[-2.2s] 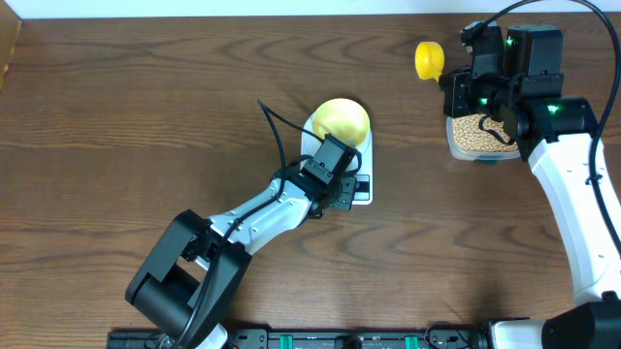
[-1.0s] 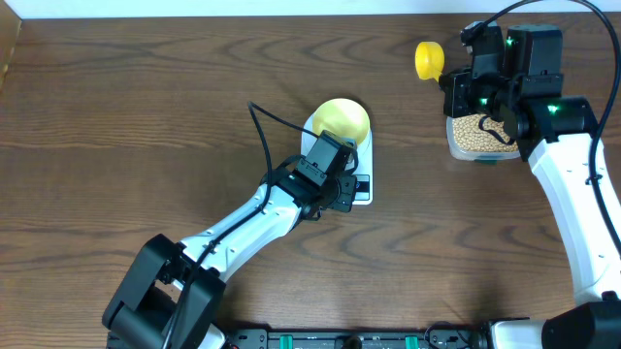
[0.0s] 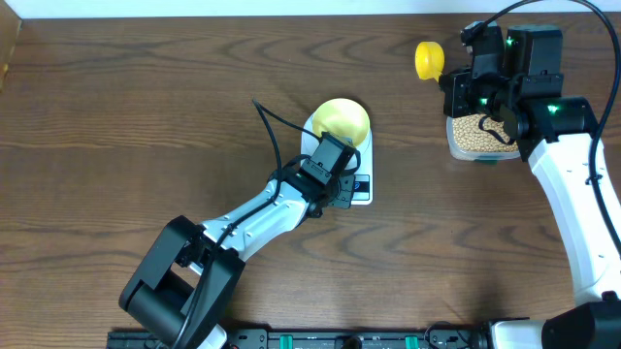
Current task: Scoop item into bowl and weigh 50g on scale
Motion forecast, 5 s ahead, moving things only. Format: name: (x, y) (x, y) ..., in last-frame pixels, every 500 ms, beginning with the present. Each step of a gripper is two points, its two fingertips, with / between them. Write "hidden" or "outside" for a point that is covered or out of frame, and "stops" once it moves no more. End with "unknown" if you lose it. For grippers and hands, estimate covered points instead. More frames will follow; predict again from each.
robot's left gripper: (340, 184)/(342, 184) (341, 184)/(342, 184) (342, 184)/(343, 185) (342, 184)/(343, 185) (342, 184)/(343, 185) (342, 185)/(344, 185) (342, 185)/(344, 185) (342, 186)/(343, 186) (344, 185)/(345, 185) (342, 186)/(344, 186) (327, 177)/(328, 177)

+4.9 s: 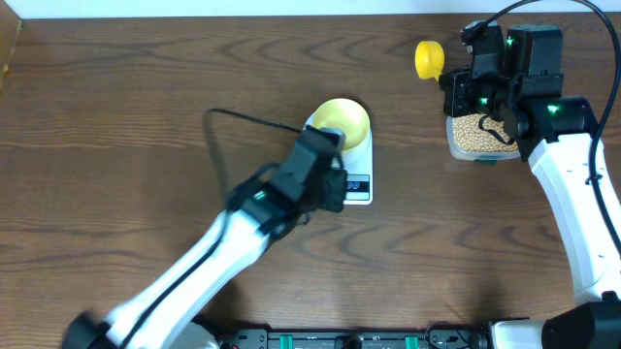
yellow scoop: (433, 65) (436, 84) (451, 86) (462, 86) (463, 92) (464, 93) (464, 84) (465, 71) (465, 71) (480, 83) (495, 106)
robot's left gripper: (339, 178)/(340, 178) (227, 187)/(248, 183) (188, 198)/(238, 184) stops
robot's right gripper: (442, 80)/(442, 80) (442, 98)/(442, 98) (462, 95)/(462, 95) (465, 101)/(465, 101) (465, 103)/(465, 103) (465, 103)/(465, 103) (466, 94)/(466, 94) (466, 83)/(466, 83) (466, 83)/(466, 83) (469, 101)/(469, 101) (517, 115)/(517, 115)

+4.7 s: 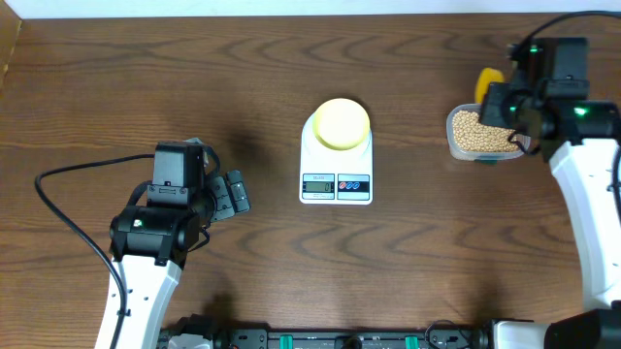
yellow scoop: (491, 91) (498, 116) (501, 127) (494, 129) (490, 131) (489, 132) (488, 133) (489, 131) (496, 129) (503, 129) (509, 129)
robot's right gripper: (494, 102)/(494, 102) (510, 129)/(510, 129) (501, 134)/(501, 134) (491, 134)/(491, 134) (493, 137)/(493, 137) (496, 148)/(496, 148) (490, 148)/(490, 148) (500, 151)/(500, 151) (502, 146)/(502, 146) (516, 150)/(516, 150) (524, 151)/(524, 151)

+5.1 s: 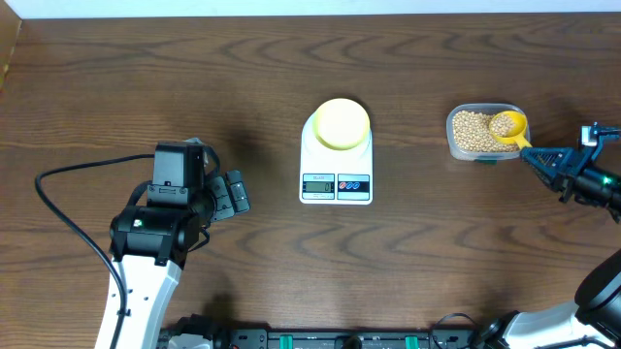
yellow scoop: (510, 129) (479, 123) (448, 118) (408, 109) (369, 111) (354, 113) (353, 111) (349, 115) (343, 123) (338, 131) (331, 136)
robot's right gripper: (523, 152)/(523, 152) (513, 148)/(513, 148) (475, 141)/(475, 141) (431, 131)/(431, 131) (379, 126)/(379, 126) (366, 146)/(366, 146) (358, 129)/(358, 129) (354, 131)/(354, 131) (352, 141)/(352, 141) (348, 146)/(348, 146) (342, 153)/(342, 153)

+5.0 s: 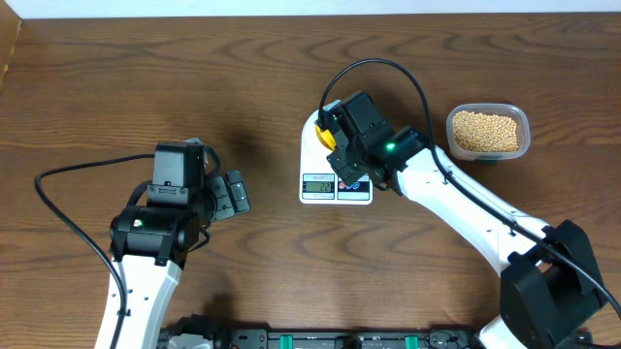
yellow scoop: (331, 136) (327, 136) (325, 136) (330, 131) (376, 110) (469, 101) (494, 97) (484, 98) (478, 99) (478, 99) (477, 107)
robot's right gripper: (342, 153)/(342, 153) (339, 153)/(339, 153) (337, 153)/(337, 153) (341, 151)/(341, 151) (384, 129)/(384, 129) (479, 128)/(479, 128) (494, 117)/(494, 117) (480, 119)/(480, 119) (479, 119)/(479, 119) (479, 119)/(479, 119) (479, 126)/(479, 126)

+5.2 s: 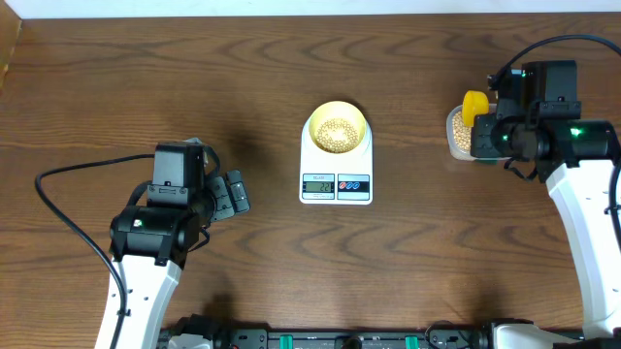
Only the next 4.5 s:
yellow scoop: (476, 112) (492, 115) (508, 117) (495, 123) (485, 129) (475, 135) (479, 135) (489, 132) (495, 123) (485, 108)
robot's right gripper: (479, 132)/(479, 132) (511, 130)/(511, 130) (508, 137)/(508, 137) (489, 140)/(489, 140) (473, 147)/(473, 147) (478, 152)/(478, 152) (488, 154)/(488, 154) (497, 149)/(497, 149) (511, 142)/(511, 142) (502, 129)/(502, 129)

